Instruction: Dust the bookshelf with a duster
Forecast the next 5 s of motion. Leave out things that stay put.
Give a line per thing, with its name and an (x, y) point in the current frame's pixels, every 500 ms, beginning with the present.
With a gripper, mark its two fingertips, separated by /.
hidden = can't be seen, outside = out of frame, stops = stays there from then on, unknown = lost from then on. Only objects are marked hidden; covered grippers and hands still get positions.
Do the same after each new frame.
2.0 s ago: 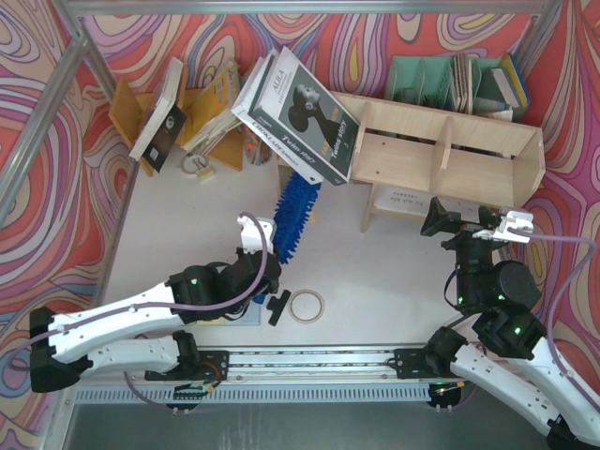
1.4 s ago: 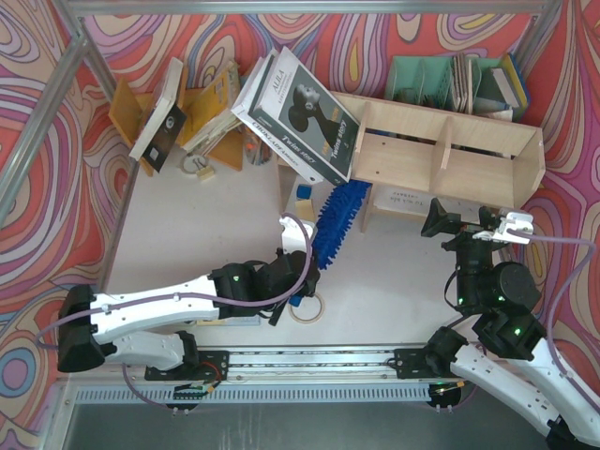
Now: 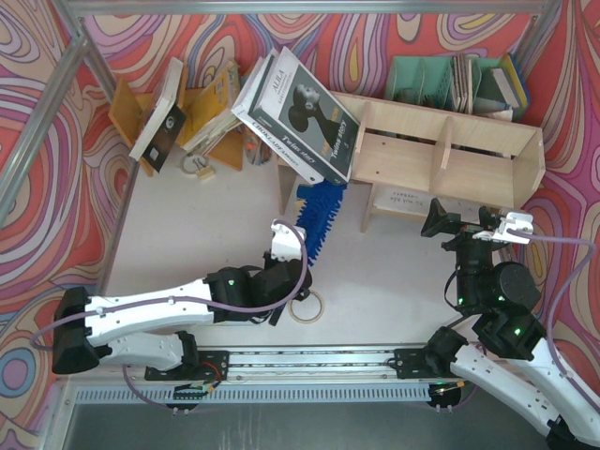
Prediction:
blue fluffy duster: (310, 236) (325, 236) (339, 235) (340, 237) (338, 240) (333, 240) (334, 238) (338, 239) (332, 240) stops
robot's left gripper: (291, 272)/(300, 274) (312, 274)/(321, 278) (315, 282)/(324, 286) (310, 276)/(319, 279) (311, 285)/(320, 289) (308, 281)/(317, 285) (309, 275)/(318, 279) (309, 284)/(317, 288) (307, 281)/(316, 284) (305, 293)/(314, 297) (300, 277)/(309, 280)

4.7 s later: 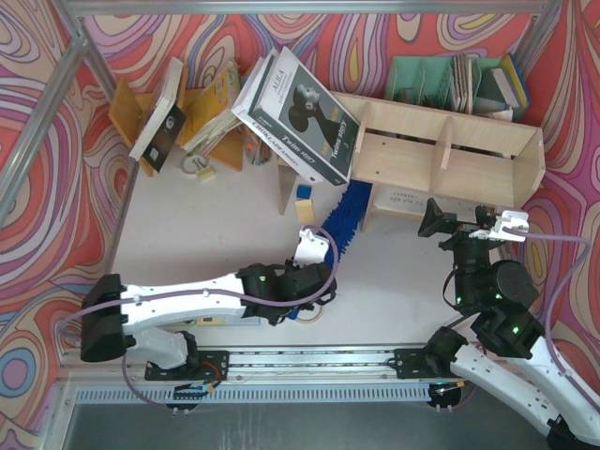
blue fluffy duster: (333, 243) (334, 245) (327, 245) (322, 245) (326, 245) (324, 246) (321, 252) (302, 260) (286, 272) (288, 274) (296, 263)
robot's left gripper: (304, 288)/(312, 291) (304, 286)/(313, 289) (302, 290)/(311, 294) (303, 280)/(312, 283) (302, 290)/(311, 294) (297, 281)/(306, 285) (295, 297)/(304, 301) (269, 305)/(278, 310) (238, 311)/(247, 315) (240, 322)/(247, 329) (246, 304)/(253, 311)

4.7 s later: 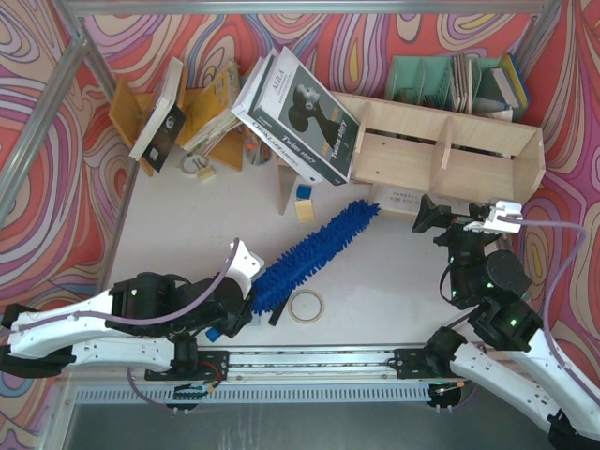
blue fluffy duster: (292, 269) (294, 257) (294, 260) (294, 271) (292, 269) (305, 276) (323, 271) (339, 267) (349, 264) (340, 268) (369, 269)
robot's left gripper: (244, 311)/(252, 318) (240, 298)/(247, 306) (245, 309)/(252, 316) (238, 315)/(245, 322) (243, 312)/(250, 320) (256, 317)/(263, 324) (287, 311)/(295, 317) (303, 307)/(311, 311) (314, 308)/(322, 313) (310, 299)/(319, 304) (341, 301)/(348, 308)

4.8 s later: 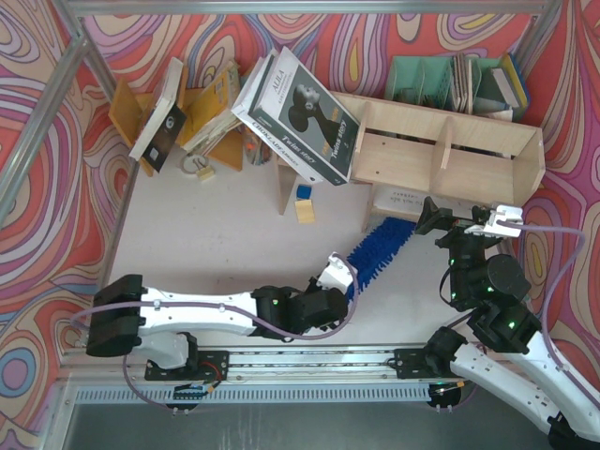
blue fluffy duster: (362, 268) (383, 271) (372, 267) (403, 272) (403, 276) (398, 275) (396, 275) (400, 282) (399, 276) (402, 271) (403, 268)
robot's left gripper: (325, 301)/(333, 307) (351, 301)/(357, 309) (339, 293)/(346, 300) (367, 295)/(373, 302) (362, 297)/(368, 304) (361, 296)/(367, 303) (352, 298)/(358, 306) (356, 305)/(361, 314) (356, 298)/(362, 306) (358, 295)/(363, 303) (369, 285)/(376, 292)

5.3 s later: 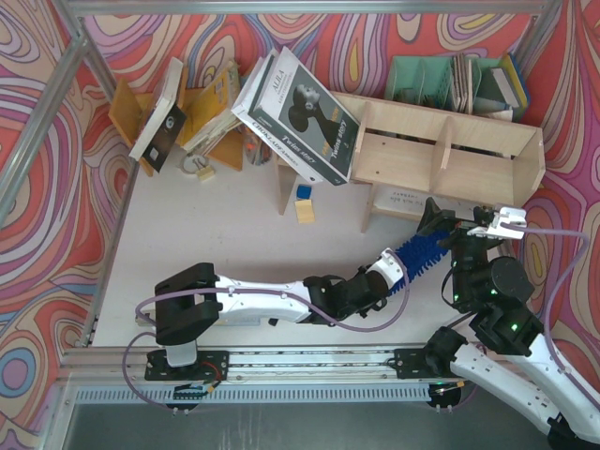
blue fluffy duster: (401, 268) (391, 277) (381, 285) (357, 283) (336, 278) (351, 283) (384, 292) (402, 294) (409, 281) (413, 262) (411, 261)
robot's left gripper: (369, 289)/(375, 296) (362, 297)/(367, 305) (345, 306)/(350, 314) (323, 307)/(328, 315) (281, 303)/(287, 311) (306, 306)/(311, 315) (345, 311)/(349, 320) (352, 310)/(356, 319) (359, 295)/(364, 304) (357, 276)/(362, 286) (357, 278)/(361, 287)
robot's right gripper: (432, 199)/(473, 205) (431, 199)/(473, 205) (431, 199)/(472, 205) (430, 199)/(472, 205) (430, 199)/(472, 205) (429, 198)/(471, 205) (431, 198)/(472, 205) (445, 191)/(487, 200) (465, 184)/(506, 196) (473, 182)/(513, 195) (473, 182)/(513, 195)

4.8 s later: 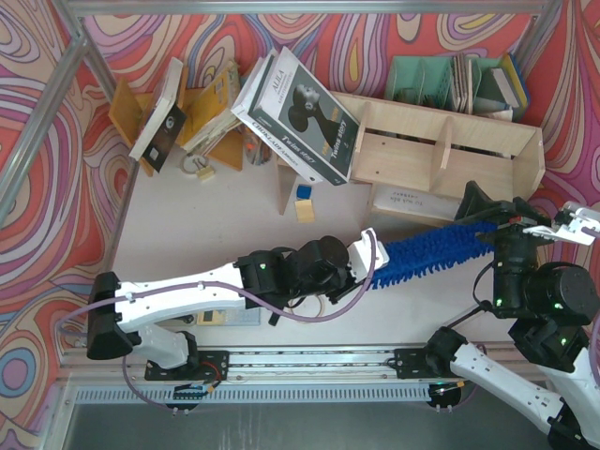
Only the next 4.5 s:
blue fluffy duster: (409, 260) (414, 263) (421, 232) (406, 240) (391, 248) (365, 249) (397, 245) (397, 246) (381, 237) (391, 177)
robot's left gripper: (355, 274)/(360, 283) (357, 278)/(362, 288) (346, 264)/(351, 274) (337, 263)/(343, 272) (327, 284)/(332, 293) (302, 284)/(308, 292) (339, 282)/(344, 290) (325, 283)/(331, 291) (303, 282)/(309, 290) (327, 241)/(335, 249)
robot's right gripper: (473, 182)/(513, 195) (472, 183)/(512, 196) (473, 184)/(513, 197) (481, 182)/(520, 195) (472, 182)/(512, 195) (466, 182)/(506, 194) (463, 184)/(502, 195) (459, 185)/(499, 196) (460, 184)/(500, 195) (488, 174)/(526, 187)

